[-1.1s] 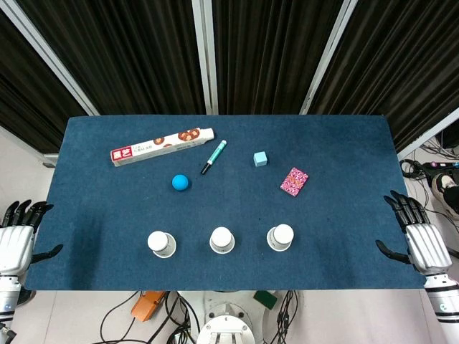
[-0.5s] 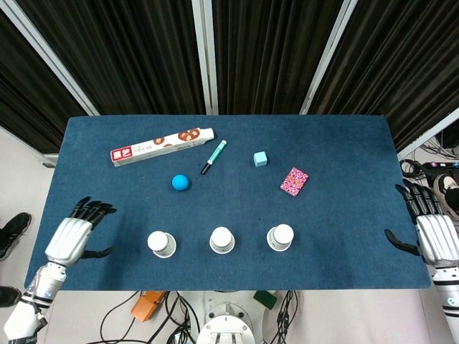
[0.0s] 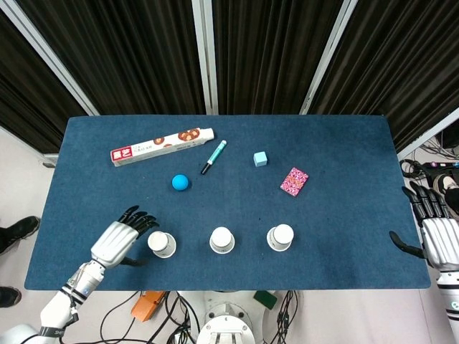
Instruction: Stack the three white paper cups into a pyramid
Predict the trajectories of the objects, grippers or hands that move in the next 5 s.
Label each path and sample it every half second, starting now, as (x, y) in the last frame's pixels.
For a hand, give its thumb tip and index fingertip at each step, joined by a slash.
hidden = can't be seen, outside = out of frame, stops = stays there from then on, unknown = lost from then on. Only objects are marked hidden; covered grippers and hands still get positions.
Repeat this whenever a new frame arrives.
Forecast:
white paper cup: (162, 244) (162, 244) (167, 245) (187, 240) (195, 240) stops
white paper cup: (280, 237) (280, 237) (280, 237) (280, 237) (280, 237) (280, 237) (280, 237) (280, 237) (272, 232) (246, 231) (211, 233)
left robot hand: (144, 263)/(158, 224) (152, 257)/(164, 225) (156, 254)/(164, 229) (176, 249)/(185, 224) (180, 247)/(191, 217) (165, 244)/(177, 205) (129, 236)/(131, 195) (124, 238)/(125, 195) (117, 237)/(116, 195) (107, 238)/(104, 196) (98, 240)/(93, 198)
right robot hand: (390, 232)/(402, 187) (386, 231)/(397, 187) (384, 232)/(394, 188) (386, 234)/(397, 190) (376, 237)/(383, 193) (343, 244)/(340, 201) (296, 249)/(280, 214) (286, 248)/(272, 221) (280, 241)/(267, 218) (254, 239)/(239, 217) (218, 240)/(199, 220)

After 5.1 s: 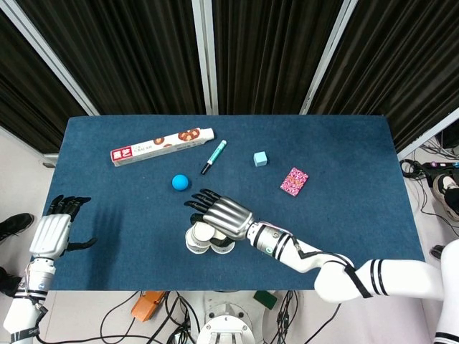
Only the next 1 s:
right robot hand: (211, 240)/(191, 220) (210, 242)/(187, 221) (220, 231)/(193, 201)

